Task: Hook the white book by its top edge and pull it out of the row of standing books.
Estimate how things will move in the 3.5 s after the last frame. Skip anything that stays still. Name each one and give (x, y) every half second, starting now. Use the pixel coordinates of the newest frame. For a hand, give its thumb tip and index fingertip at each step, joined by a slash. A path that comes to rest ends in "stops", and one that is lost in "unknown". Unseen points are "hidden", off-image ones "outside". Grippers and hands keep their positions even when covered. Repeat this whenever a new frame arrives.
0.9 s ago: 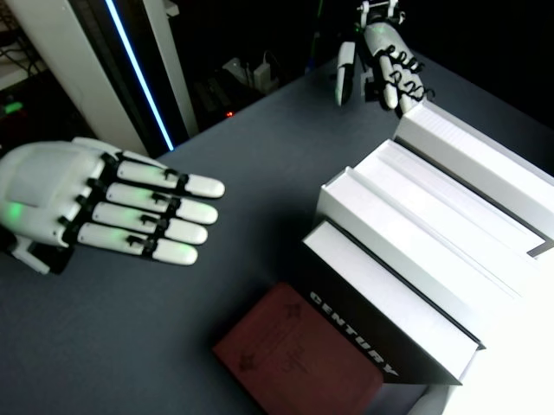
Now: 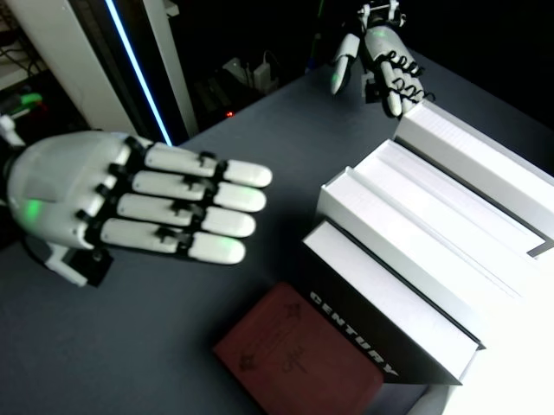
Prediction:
white book with dark cover panel: (398, 270) (398, 270) (398, 270) (370, 236) (333, 221) (315, 235) stops
left robot hand: (197, 173)/(270, 177) (245, 169)/(343, 160) (256, 167)/(350, 169) (230, 140)/(309, 144) (200, 127)/(257, 153) (184, 144)/(228, 169) (157, 158)/(193, 183) (141, 167)/(172, 191)
right robot hand: (334, 93)/(396, 114) (333, 94)/(395, 118) (333, 93)/(394, 119) (336, 90)/(396, 113) (342, 90)/(405, 107) (342, 87)/(408, 104) (350, 80)/(419, 86) (354, 75)/(426, 76)

